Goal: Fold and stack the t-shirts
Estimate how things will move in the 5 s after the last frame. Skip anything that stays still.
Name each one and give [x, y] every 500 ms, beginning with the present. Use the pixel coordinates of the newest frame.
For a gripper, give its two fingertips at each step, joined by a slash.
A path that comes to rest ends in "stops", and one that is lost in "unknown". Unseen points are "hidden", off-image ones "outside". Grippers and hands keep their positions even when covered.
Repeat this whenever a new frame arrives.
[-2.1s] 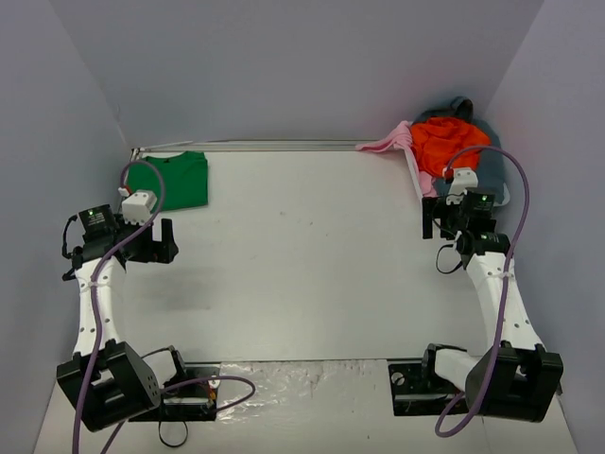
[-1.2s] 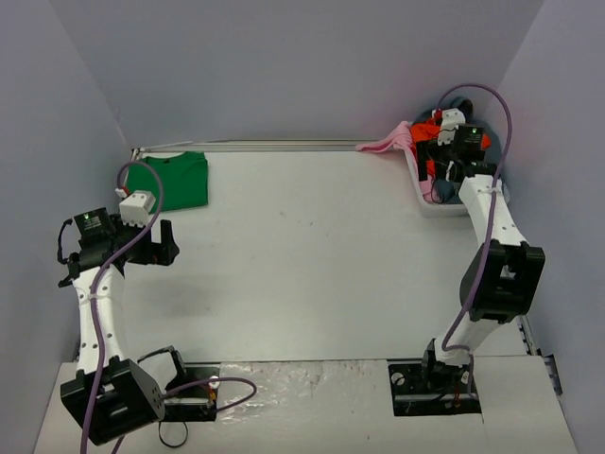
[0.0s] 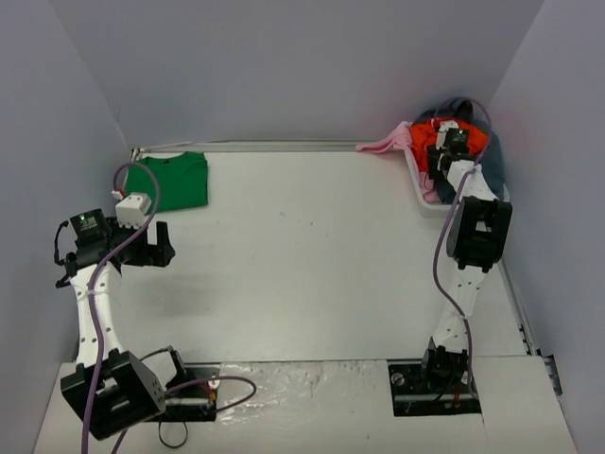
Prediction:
orange t-shirt: [447, 145] [447, 145] [447, 143] [427, 152] [372, 179] [337, 212] [336, 237] stops
robot's right gripper: [437, 174]/[449, 172] [443, 171]/[443, 171] [443, 166]/[443, 166] [441, 117]/[441, 117] [378, 109]/[378, 109] [373, 138]/[373, 138] [363, 186]/[363, 186] [366, 182]/[388, 170] [325, 269]/[331, 250] [327, 303]/[329, 293] [325, 307]/[326, 298]

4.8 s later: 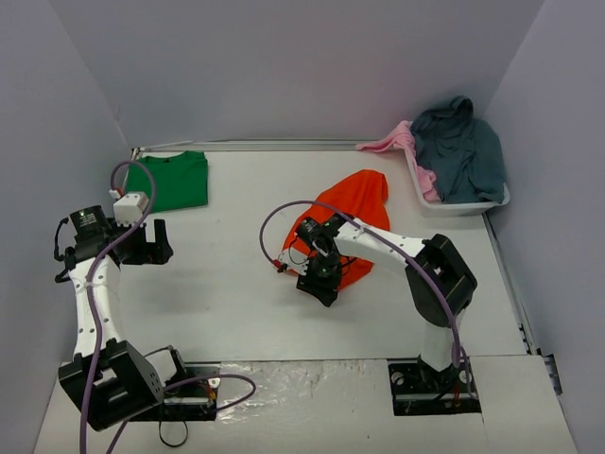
orange t-shirt: [339, 235] [339, 233] [340, 232] [341, 229] [331, 232] [346, 228] [345, 234] [346, 235] [346, 236] [346, 235] [330, 225]
robot's left gripper: [141, 253]/[172, 253] [140, 252]/[171, 253] [142, 251]/[173, 253] [143, 251]/[174, 252] [145, 250]/[175, 252] [147, 245]/[178, 250] [211, 239]/[232, 257] [253, 246]/[268, 266] [278, 263]/[289, 285] [284, 274]/[284, 274] [241, 215]/[241, 216]
robot's right gripper: [327, 307]/[329, 298] [322, 305]/[323, 296] [321, 295]/[322, 289] [324, 285]/[324, 285] [299, 267]/[299, 267] [402, 168]/[402, 168] [410, 193]/[410, 193] [419, 196]/[419, 196] [418, 200]/[418, 200] [419, 203]/[419, 203] [424, 188]/[424, 188]

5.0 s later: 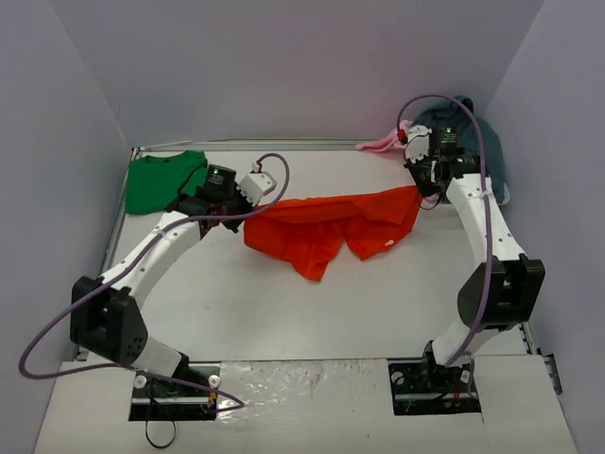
orange t-shirt: [331, 226] [322, 211] [308, 224] [315, 240] [324, 256] [331, 270] stops
robot's left gripper: [245, 219]/[245, 219] [223, 195]/[223, 195] [205, 205]/[205, 206] [236, 250]/[236, 250] [269, 278]/[273, 303] [258, 293]/[261, 320] [256, 291]/[259, 318] [262, 294]/[264, 320] [265, 302]/[265, 326] [266, 307]/[266, 330] [266, 316]/[266, 325]
robot's right gripper: [423, 190]/[423, 190] [439, 148]/[439, 148] [443, 167]/[443, 167] [416, 209]/[416, 209] [411, 212]/[411, 212] [411, 212]/[411, 212] [411, 215]/[411, 215] [411, 216]/[411, 216] [410, 218]/[410, 218] stops

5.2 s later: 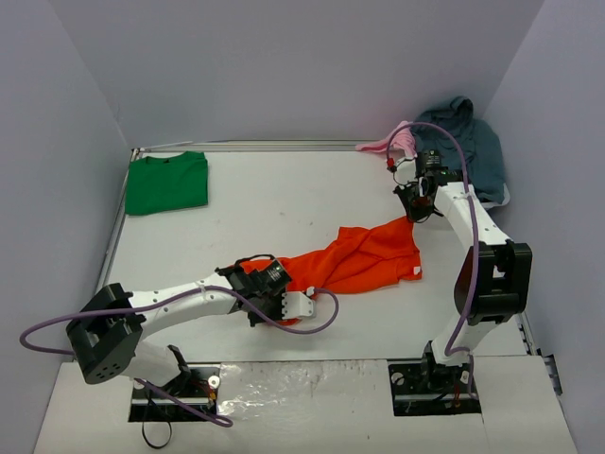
orange t-shirt: [331, 270] [331, 265] [323, 240] [311, 227] [303, 243] [304, 229] [310, 205] [312, 199] [303, 239] [314, 256] [318, 263]
robot's left gripper: [266, 318]/[266, 318] [256, 292]/[256, 292] [208, 220]/[208, 220] [196, 208]/[196, 208] [167, 235]/[167, 235] [186, 188]/[186, 188] [168, 140]/[168, 140] [164, 224]/[164, 224] [125, 189]/[125, 189] [202, 191]/[206, 193] [194, 186]/[221, 198]
robot's right gripper: [409, 221]/[409, 221] [409, 218]/[409, 218] [416, 178]/[416, 178] [443, 162]/[443, 162] [456, 180]/[456, 180] [418, 142]/[418, 142] [434, 94]/[434, 94] [433, 181]/[433, 181] [471, 110]/[471, 110] [408, 153]/[415, 151] [392, 185]/[412, 178]

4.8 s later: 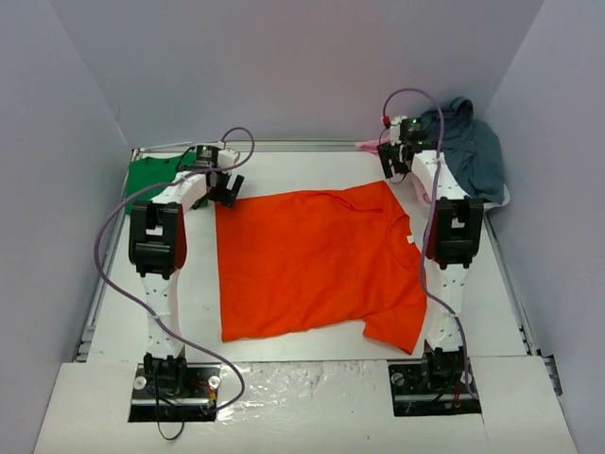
robot's left gripper: [205, 192]/[229, 202] [176, 183]/[207, 196] [184, 223]/[212, 235] [184, 225]/[212, 237] [185, 230]/[213, 242] [186, 230]/[213, 242] [187, 231]/[214, 243] [189, 245]/[215, 257] [183, 230]/[211, 244] [208, 241]/[229, 266] [224, 279]/[233, 308]
robot's right gripper: [391, 173]/[411, 166] [391, 182]/[400, 178] [361, 202]/[365, 200] [351, 210]/[355, 208] [344, 206]/[345, 205] [348, 205]/[348, 205] [353, 177]/[353, 177] [337, 174]/[341, 168] [353, 187]/[360, 179] [375, 196]/[384, 187] [398, 254]/[405, 246]

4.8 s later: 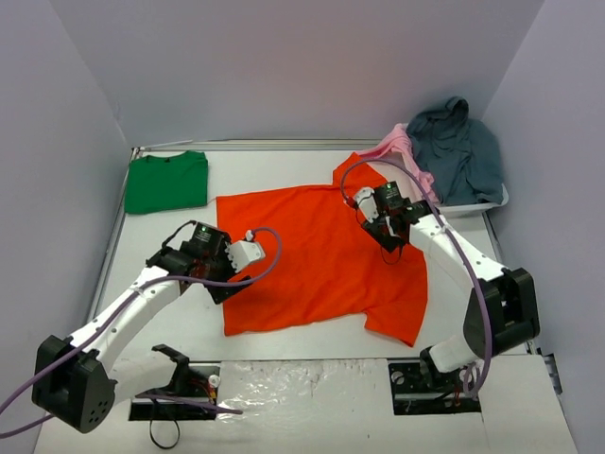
orange t-shirt: [320, 256] [320, 255] [320, 254] [319, 247] [317, 231] [314, 221] stops
robot's left gripper: [217, 266]/[230, 293] [229, 293]/[233, 323] [232, 296]/[232, 296] [231, 278]/[231, 278] [221, 262]/[221, 262] [223, 250]/[225, 252] [207, 231]/[218, 246] [208, 293]/[214, 311] [212, 284]/[219, 301] [218, 282]/[222, 293] [220, 287]/[221, 288]
robot's right gripper: [390, 246]/[396, 239] [413, 255]/[419, 250] [396, 266]/[396, 266] [393, 259]/[393, 259] [387, 240]/[387, 240] [383, 231]/[385, 229] [383, 222]/[388, 218] [387, 248]/[391, 244] stops

